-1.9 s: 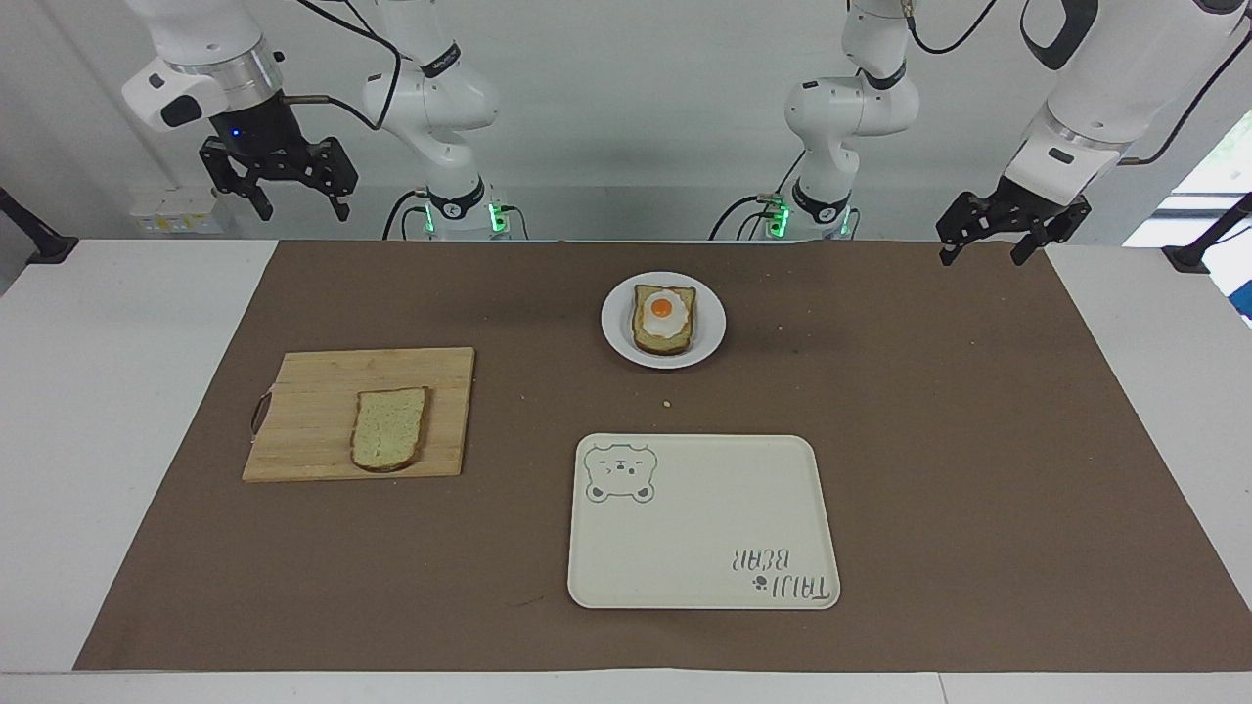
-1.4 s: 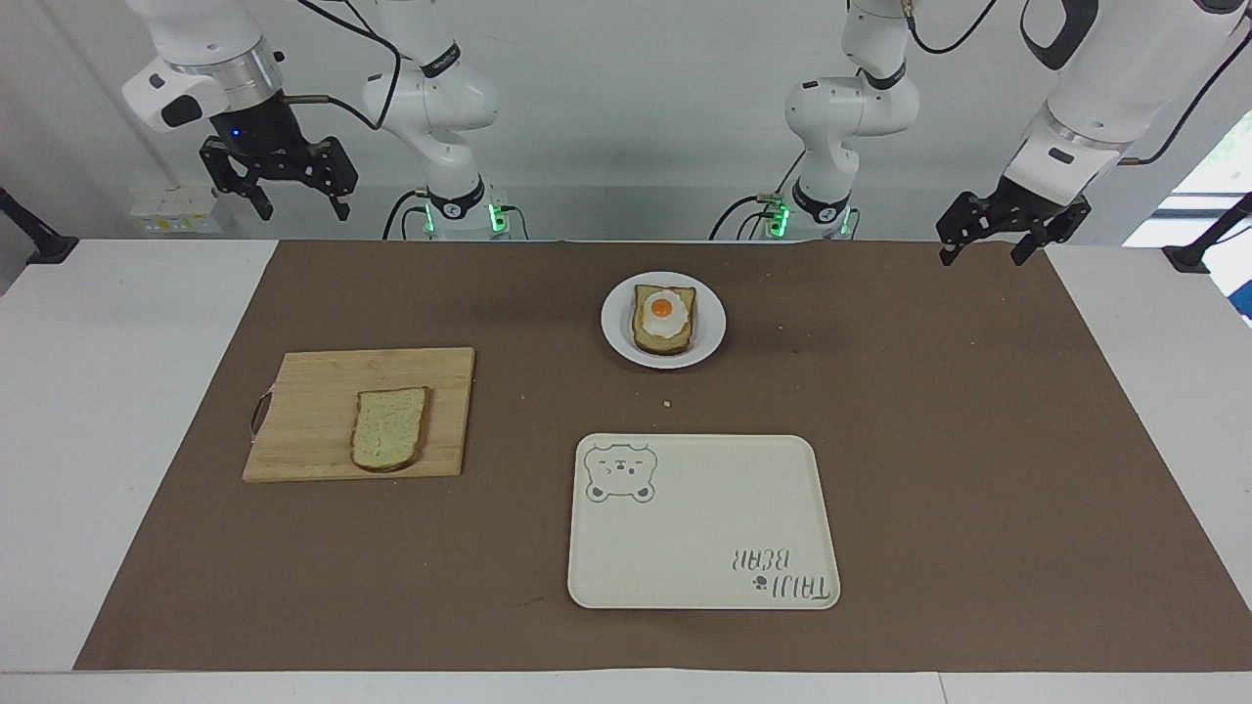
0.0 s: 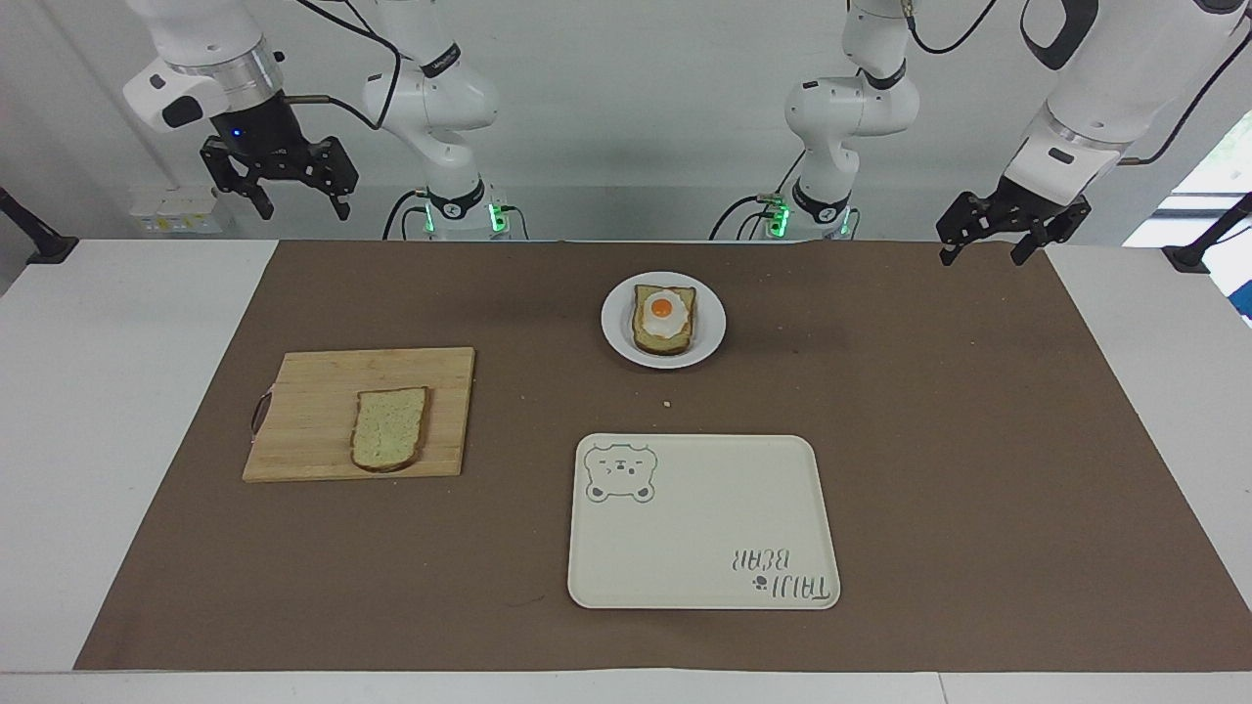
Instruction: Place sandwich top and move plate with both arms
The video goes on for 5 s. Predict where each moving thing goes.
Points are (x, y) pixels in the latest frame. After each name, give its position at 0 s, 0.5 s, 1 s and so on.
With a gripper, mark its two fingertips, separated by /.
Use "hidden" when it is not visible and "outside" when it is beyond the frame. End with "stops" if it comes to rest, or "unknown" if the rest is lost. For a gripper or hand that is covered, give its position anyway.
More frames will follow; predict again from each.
robot's right gripper: (270, 213)/(342, 215) (270, 214)/(341, 215) (272, 212)/(342, 214) (273, 213)/(344, 214) (275, 222)/(346, 223) (283, 259)/(353, 259) (302, 311)/(370, 309) (316, 341)/(383, 339) (320, 346)/(386, 343) (325, 357)/(391, 354) (333, 387)/(399, 384)

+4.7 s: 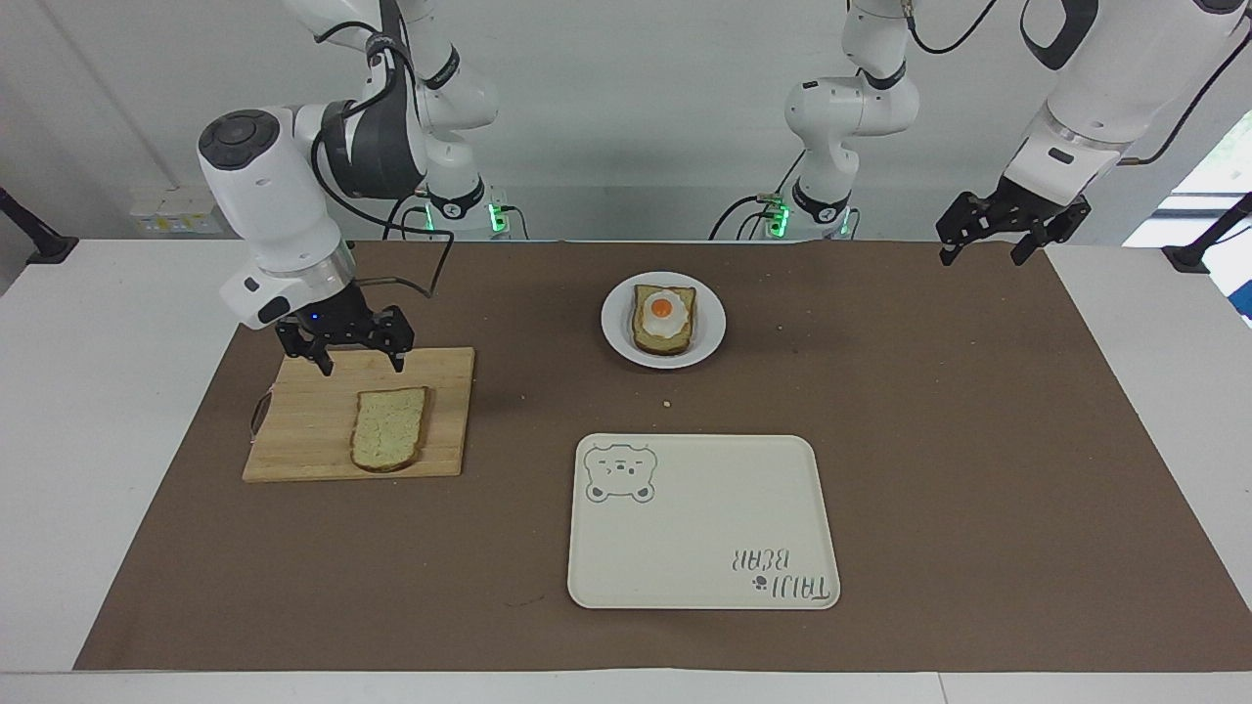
plain bread slice: (389, 428) (389, 428) (389, 428) (389, 428) (389, 428) (389, 428) (389, 428) (389, 427) (389, 410) (431, 387) (527, 365)
robot's right gripper: (331, 369)/(397, 366) (335, 399)/(400, 396) (342, 444)/(405, 440) (322, 442)/(378, 427) (334, 441)/(381, 429) (345, 444)/(373, 437) (356, 442)/(364, 441) (355, 442)/(359, 441) (351, 418)/(355, 417) (391, 387)/(395, 386) (496, 369)/(499, 369)

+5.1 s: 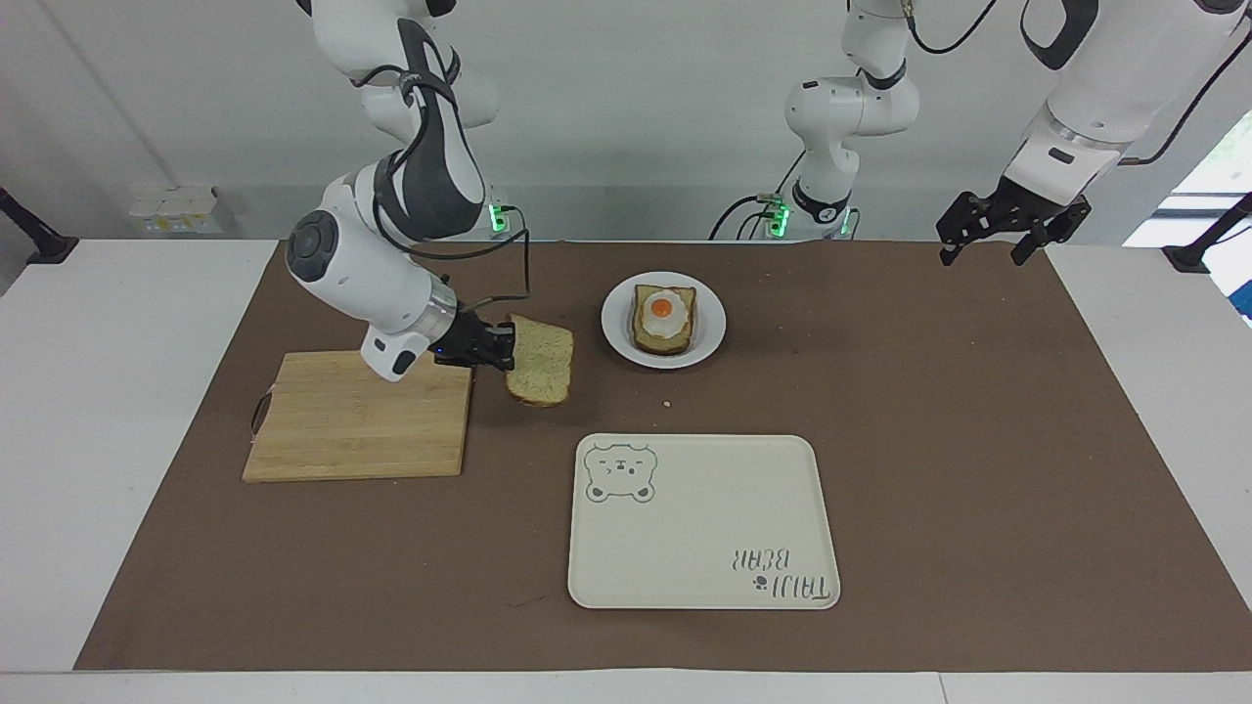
plain bread slice: (540, 362) (620, 315) (663, 299) (672, 301) stops
robot's left gripper: (950, 259)/(1016, 257) (950, 259)/(1016, 257) (950, 259)/(1016, 257) (950, 259)/(1016, 257) (950, 259)/(1016, 257) (950, 259)/(1016, 257) (950, 259)/(1016, 257) (950, 259)/(1016, 257) (950, 259)/(1016, 257) (945, 258)/(1011, 257) (890, 244)/(942, 254)
robot's right gripper: (508, 365)/(511, 364) (599, 317)/(602, 316) (640, 301)/(643, 300) (646, 305)/(649, 304) (647, 315)/(650, 314) (628, 326)/(651, 321) (556, 348)/(608, 337) (488, 351)/(546, 343) (435, 335)/(495, 332) (371, 293)/(432, 293) (326, 245)/(392, 247)

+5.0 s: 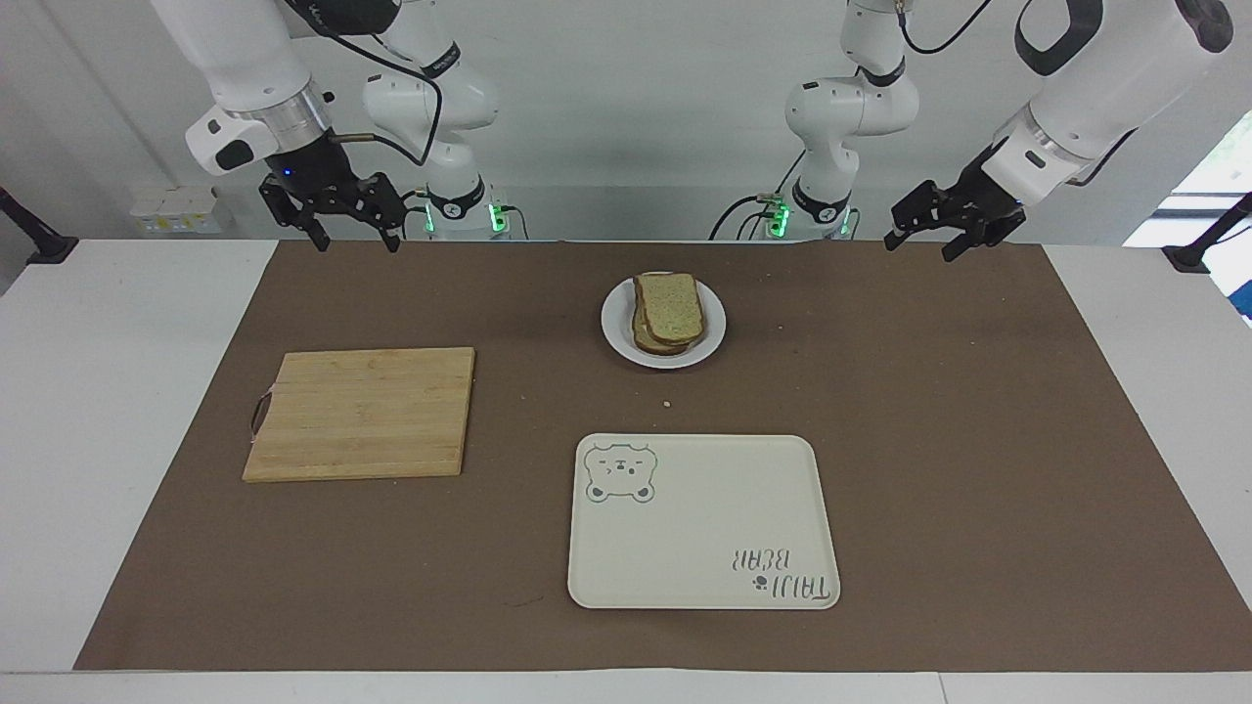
plain bread slice: (671, 309) (671, 309) (671, 309) (671, 309) (671, 309) (671, 309) (671, 302) (678, 307) (694, 318) (716, 355) (716, 421)
white round plate: (663, 321) (663, 321) (663, 321) (663, 321) (663, 321) (663, 321) (663, 317) (670, 320) (684, 332) (706, 369) (706, 437)
bread slice with fried egg: (663, 319) (663, 319) (663, 319) (663, 319) (663, 319) (663, 319) (663, 317) (669, 320) (682, 332) (704, 371) (706, 437)
robot's left gripper: (891, 244)/(943, 254) (828, 250)/(868, 274) (781, 272)/(814, 302) (710, 285)/(743, 311) (701, 290)/(730, 311) (701, 303)/(720, 319) (706, 311)/(708, 313) (716, 312)/(717, 314) (734, 321)/(734, 322) (763, 363)/(764, 364) (765, 424)/(766, 425)
robot's right gripper: (327, 246)/(392, 247) (308, 208)/(375, 209) (285, 206)/(356, 209) stops

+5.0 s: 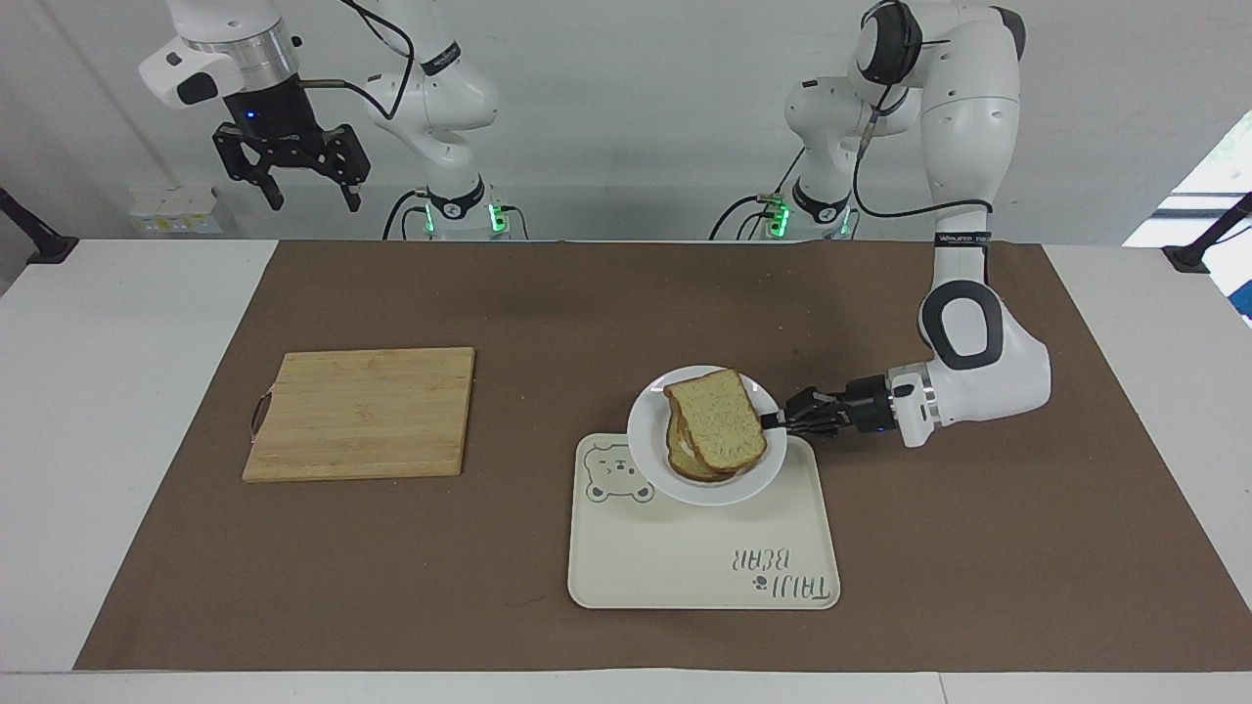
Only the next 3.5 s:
plain bread slice: (716, 420) (716, 470) (720, 487) stops
white round plate: (706, 436) (708, 486) (710, 503) stops
bread slice with fried egg: (706, 436) (708, 485) (712, 501) stops
robot's left gripper: (765, 423)/(766, 424) (765, 470)/(766, 471) (764, 486)/(768, 489) (796, 479)/(823, 497) (863, 446)/(908, 463) (953, 390)/(1016, 390) (987, 284)/(1055, 279) (984, 258)/(1051, 252)

